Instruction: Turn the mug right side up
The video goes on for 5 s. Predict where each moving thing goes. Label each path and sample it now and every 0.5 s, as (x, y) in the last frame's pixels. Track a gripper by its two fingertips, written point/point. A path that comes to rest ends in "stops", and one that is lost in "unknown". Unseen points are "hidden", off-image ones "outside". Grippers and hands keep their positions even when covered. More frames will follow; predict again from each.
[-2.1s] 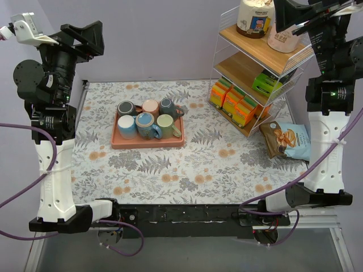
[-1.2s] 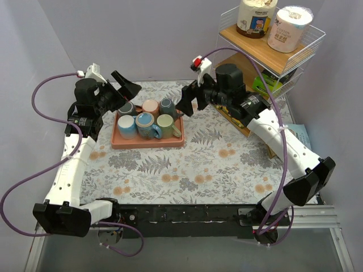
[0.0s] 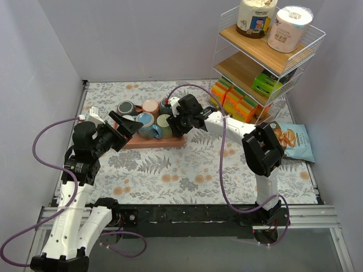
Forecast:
green mug: (167, 126) (166, 126) (166, 125) (167, 123) (168, 117) (165, 106) (163, 95) (160, 91) (159, 89) (159, 86) (161, 84)
robot's left gripper: (132, 136)/(142, 123) (133, 137)/(144, 124) (133, 137)/(144, 124) (133, 137)/(145, 125) (133, 135)/(145, 123) (141, 132)/(149, 125) (150, 123)/(152, 116) (169, 116)/(170, 112) (168, 107)/(167, 105) (169, 103)/(168, 103) (169, 101)/(168, 101)
robot's right gripper: (173, 135)/(180, 128) (172, 129)/(175, 126) (173, 128)/(173, 128) (175, 128)/(176, 127) (178, 122)/(179, 121) (174, 112)/(175, 111) (171, 104)/(172, 103) (166, 100)/(167, 100) (165, 97)/(166, 97) stops

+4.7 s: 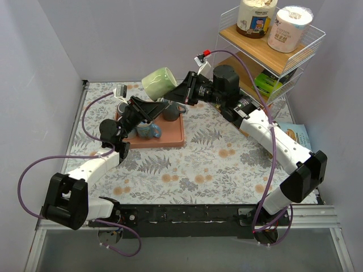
green mug: (159, 84) (162, 84) (165, 84) (169, 85) (172, 86) (168, 82) (146, 79) (105, 90) (95, 110) (93, 122) hidden
robot's left gripper: (169, 102)/(168, 102) (168, 100)/(168, 100) (170, 103)/(170, 102) (169, 99)/(169, 98) (171, 100)/(171, 99) (171, 97)/(172, 96) (143, 87)/(144, 84) (101, 96)/(103, 93) (95, 114)/(97, 111) (97, 131)/(99, 129) (94, 140)/(97, 138)
robot's right gripper: (165, 96)/(166, 96) (167, 96)/(168, 96) (170, 99)/(170, 99) (170, 97)/(175, 98) (179, 100)/(186, 102) (197, 104)/(206, 106) (204, 101)/(213, 104) (211, 99)/(220, 103) (212, 100)/(220, 104) (212, 101)/(220, 105) (210, 103)/(218, 107)

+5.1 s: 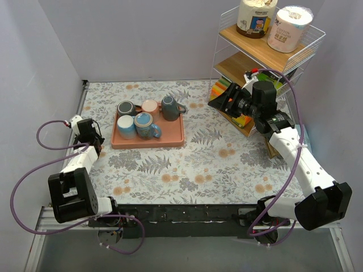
blue butterfly mug: (147, 126) (147, 126) (147, 126) (147, 126) (147, 126) (147, 126) (147, 126) (146, 126) (146, 127) (153, 125) (160, 110)
robot's left gripper: (93, 142)/(95, 140) (87, 149)/(96, 140) (84, 155)/(96, 138) (84, 141)/(94, 121) (111, 117)/(123, 102) (120, 113)/(132, 99) (121, 112)/(133, 98) (121, 108)/(133, 94) (121, 109)/(133, 94) (121, 109)/(133, 94) (138, 115)/(148, 105)
robot's right gripper: (209, 103)/(217, 107) (209, 102)/(217, 106) (209, 101)/(218, 106) (182, 116)/(194, 112) (160, 134)/(168, 124) (154, 136)/(162, 127) (152, 136)/(159, 128) (153, 133)/(155, 131) (153, 132)/(155, 130) (159, 128)/(161, 126) (166, 117)/(168, 116)

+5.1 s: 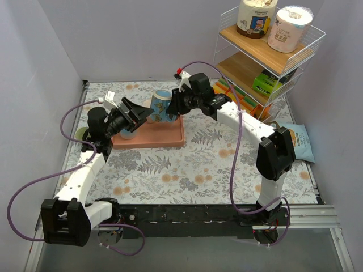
blue butterfly mug: (162, 106) (157, 89) (159, 86) (158, 82) (157, 79) (158, 80) (160, 83) (161, 87) (159, 90) (148, 95) (122, 115)
robot's left gripper: (147, 119)/(154, 110) (158, 112)/(159, 107) (163, 107)/(162, 103) (163, 100)/(163, 97) (162, 95)/(162, 93) (162, 94)/(162, 92) (164, 97)/(163, 95) (164, 99)/(164, 98) (161, 100)/(161, 98) (150, 103)/(152, 100) (123, 127)/(126, 124)
robot's right gripper: (166, 111)/(169, 110) (164, 96)/(166, 96) (163, 92)/(165, 93) (163, 91)/(165, 92) (162, 89)/(163, 90) (158, 92)/(159, 93) (161, 96)/(162, 97) (160, 100)/(165, 103) (171, 101)/(176, 105) (183, 105)/(190, 110) (192, 105)/(198, 110)

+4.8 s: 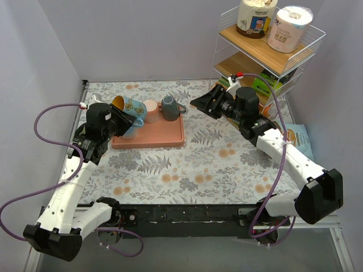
blue butterfly mug: (130, 109) (108, 125) (107, 139) (110, 150) (111, 152) (112, 153) hidden (113, 153) stops
robot's left gripper: (132, 120)/(134, 117) (111, 133)/(115, 130) (109, 144)/(112, 142) (113, 158)/(116, 155) (112, 159)/(115, 156) (113, 162)/(119, 156) (109, 167)/(122, 151) (104, 149)/(118, 131) (126, 127)/(141, 112) (134, 122)/(149, 109) (137, 120)/(154, 108)
robot's right gripper: (191, 102)/(197, 107) (195, 108)/(201, 113) (200, 109)/(206, 114) (192, 120)/(199, 123) (191, 121)/(198, 124) (191, 121)/(197, 125) (191, 122)/(197, 125) (187, 118)/(195, 121) (175, 113)/(184, 109) (182, 119)/(189, 110) (180, 108)/(185, 98)

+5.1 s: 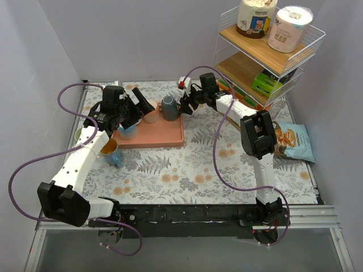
slate grey-blue mug: (171, 109) (171, 109) (170, 110) (170, 110) (170, 111) (170, 111) (169, 110) (166, 96) (163, 88) (162, 86) (159, 87)
robot's left gripper: (138, 120)/(154, 108) (139, 120)/(155, 109) (139, 120)/(155, 109) (139, 122)/(155, 111) (139, 123)/(155, 112) (141, 127)/(157, 116) (149, 129)/(162, 120) (159, 117)/(167, 111) (164, 108)/(168, 103) (165, 104)/(167, 99) (167, 104)/(168, 102)
robot's right gripper: (179, 110)/(183, 100) (179, 116)/(181, 107) (178, 122)/(180, 115) (176, 116)/(178, 111) (178, 113)/(179, 112) (178, 115)/(179, 113) (175, 119)/(177, 119) (170, 102)/(171, 103) (167, 96)/(167, 97) (165, 96)/(165, 97) (163, 97)/(163, 98)

